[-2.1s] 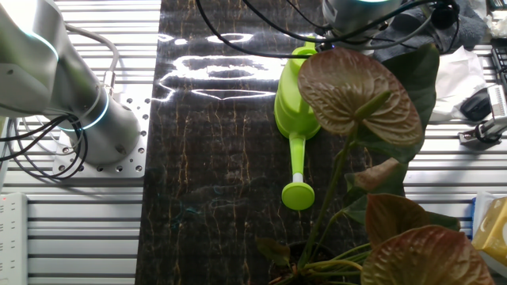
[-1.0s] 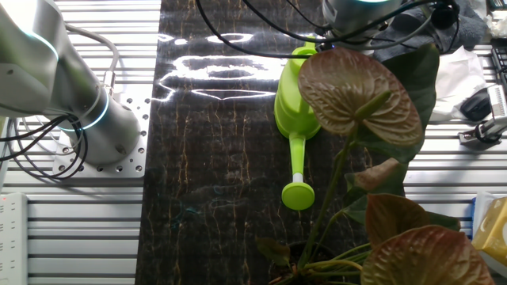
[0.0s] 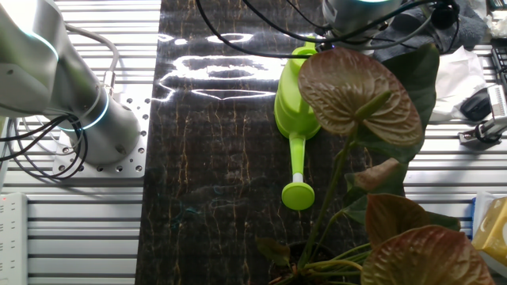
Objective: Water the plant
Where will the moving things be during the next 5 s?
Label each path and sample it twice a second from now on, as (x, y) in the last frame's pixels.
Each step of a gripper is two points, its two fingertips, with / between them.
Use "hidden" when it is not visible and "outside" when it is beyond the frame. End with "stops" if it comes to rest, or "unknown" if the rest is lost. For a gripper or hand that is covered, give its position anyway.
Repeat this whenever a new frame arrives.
black robot gripper: (329, 85)/(359, 89) (329, 84)/(360, 87) (332, 82)/(362, 85) (334, 79)/(365, 83) (339, 74)/(369, 79) (343, 65)/(371, 73) (344, 59)/(370, 68) (337, 48)/(364, 59) (333, 46)/(361, 57) (323, 52)/(352, 62) (314, 58)/(344, 67)

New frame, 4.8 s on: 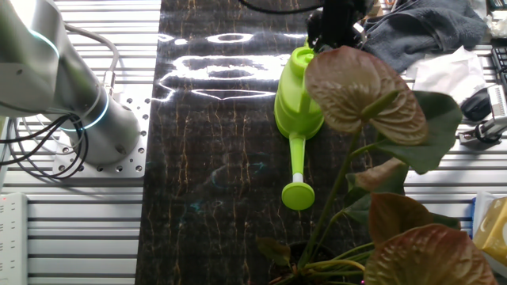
black robot gripper: (318, 56)/(347, 66) (309, 61)/(339, 69) (303, 65)/(333, 71) (299, 68)/(330, 73) (295, 71)/(326, 74) (294, 73)/(325, 75) (294, 74)/(324, 76) (294, 76)/(324, 77) (295, 76)/(324, 77) stops

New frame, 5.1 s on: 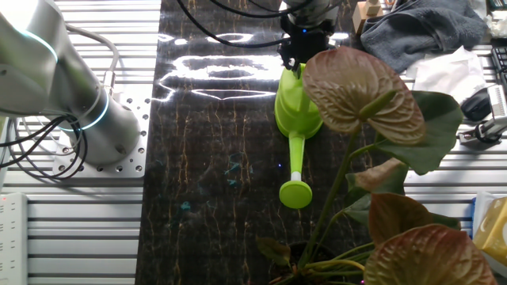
black robot gripper: (298, 78)/(324, 78) (299, 79)/(323, 79) (301, 80)/(320, 80) (305, 81)/(316, 81) (306, 81)/(314, 82) (305, 79)/(313, 80) (306, 76)/(314, 77) (307, 72)/(316, 74) (309, 69)/(317, 70) stops

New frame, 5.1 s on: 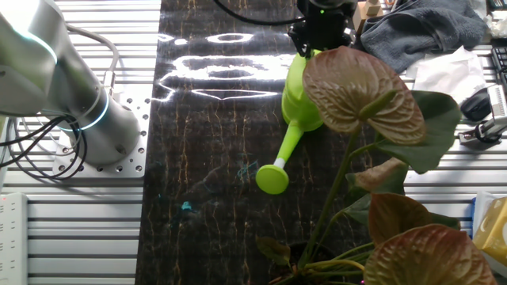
black robot gripper: (312, 67)/(321, 69) (315, 67)/(324, 70) (315, 68)/(324, 70) (314, 68)/(324, 70) (313, 67)/(326, 69) (310, 64)/(330, 66) (303, 65)/(332, 67) (301, 65)/(334, 67) (302, 66)/(335, 69) (303, 67)/(335, 70) (299, 71)/(330, 75)

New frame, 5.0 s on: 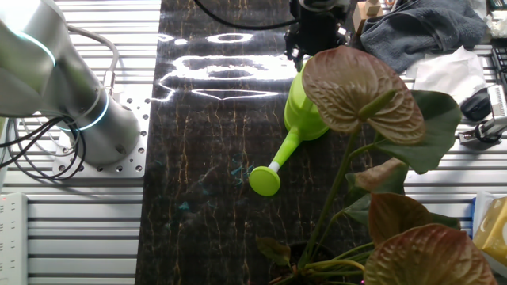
black robot gripper: (299, 71)/(330, 75) (300, 74)/(331, 79) (302, 76)/(332, 83) (304, 78)/(332, 85) (305, 79)/(333, 85) (306, 80)/(333, 86) (306, 80)/(333, 86) (306, 80)/(333, 86) (307, 80)/(334, 86) (309, 80)/(334, 86) (311, 80)/(333, 85)

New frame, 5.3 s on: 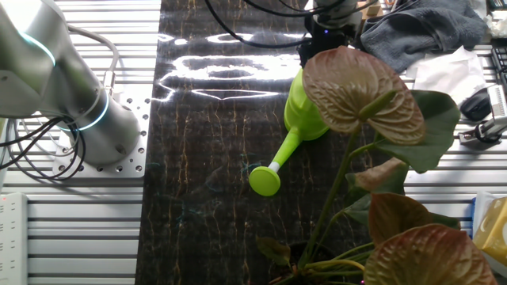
green watering can: (303, 108) (303, 108) (303, 109) (302, 107) (301, 105) (302, 102) (307, 97) (311, 92) (307, 90) (303, 88) (302, 88)
black robot gripper: (313, 80)/(333, 85) (316, 81)/(329, 85) (317, 83)/(325, 86) (315, 81)/(323, 84) (314, 78)/(322, 80) (314, 74)/(322, 76) (317, 68)/(325, 69) (319, 61)/(328, 63) stops

